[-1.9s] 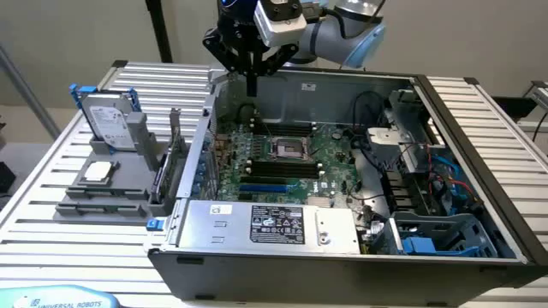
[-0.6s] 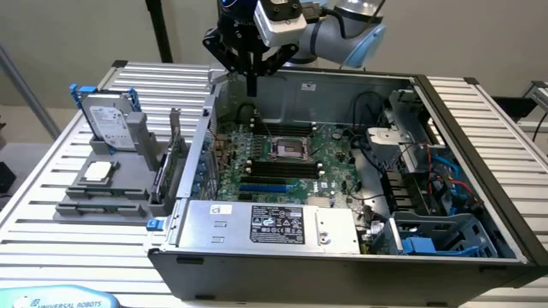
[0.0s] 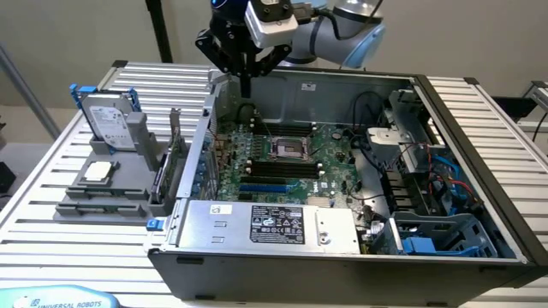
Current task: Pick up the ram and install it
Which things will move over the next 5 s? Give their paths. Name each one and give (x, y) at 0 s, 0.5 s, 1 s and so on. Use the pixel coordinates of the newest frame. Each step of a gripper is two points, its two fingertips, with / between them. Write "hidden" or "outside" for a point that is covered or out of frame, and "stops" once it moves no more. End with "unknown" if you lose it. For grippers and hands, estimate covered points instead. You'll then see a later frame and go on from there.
gripper: (245, 93)/(245, 93) (230, 95)/(230, 95) (215, 97)/(215, 97) (200, 98)/(199, 98) (184, 98)/(184, 98) (168, 99)/(168, 99) (152, 99)/(152, 99) (137, 100)/(136, 100) (120, 102)/(120, 102) (103, 105)/(103, 105) (89, 109)/(88, 109)

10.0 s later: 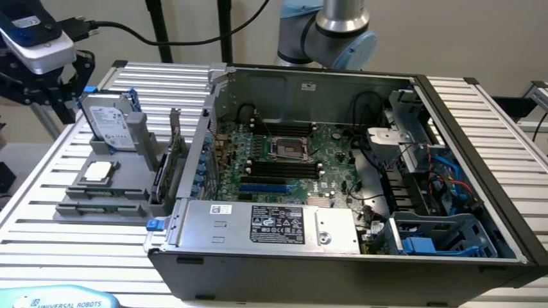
gripper: (70, 119)/(69, 119) (69, 119)/(69, 120) (69, 120)/(69, 121) (69, 122)/(69, 122) (70, 123)/(69, 124) (70, 125)/(69, 125) (70, 127)/(70, 127) (71, 129)/(70, 129) (71, 131)/(71, 132) (72, 134)/(72, 134) (73, 137)/(73, 137)

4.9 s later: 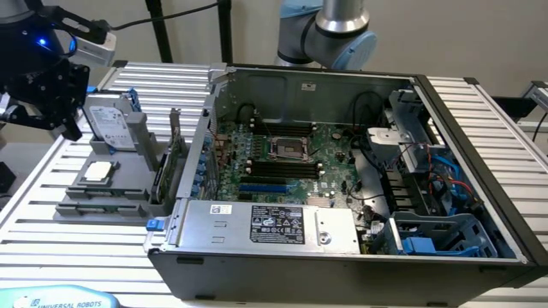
gripper: (73, 136)/(73, 136) (75, 140)/(74, 140) (76, 143)/(76, 144) (78, 147)/(78, 147) (78, 151)/(78, 152) (78, 157)/(77, 157) (81, 156)/(77, 164) (84, 158)/(77, 171) (85, 163)/(79, 177) (87, 167)/(81, 181) (89, 171)/(83, 184)

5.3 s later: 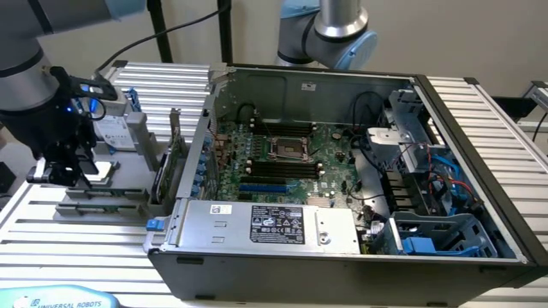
gripper: (91, 173)/(84, 187) (92, 177)/(86, 191) (94, 181)/(88, 195) (96, 185)/(90, 198) (98, 189)/(92, 202) (99, 192)/(94, 206) (101, 196)/(95, 210) (103, 199)/(97, 212) stops

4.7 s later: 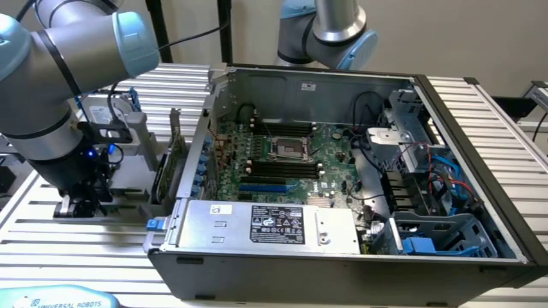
green RAM stick: (101, 209) (101, 209) (101, 209) (101, 209) (101, 209) (101, 209) (101, 209) (101, 209) (99, 206) (96, 201) (91, 193)
gripper: (105, 202)/(100, 215) (105, 202)/(100, 215) (105, 201)/(100, 214) (104, 204)/(101, 212) (104, 206)/(102, 210) (103, 207)/(102, 209) (103, 207)/(102, 209) (103, 207)/(102, 209) (101, 205)/(101, 207) (98, 200)/(97, 202) (93, 193)/(92, 194)

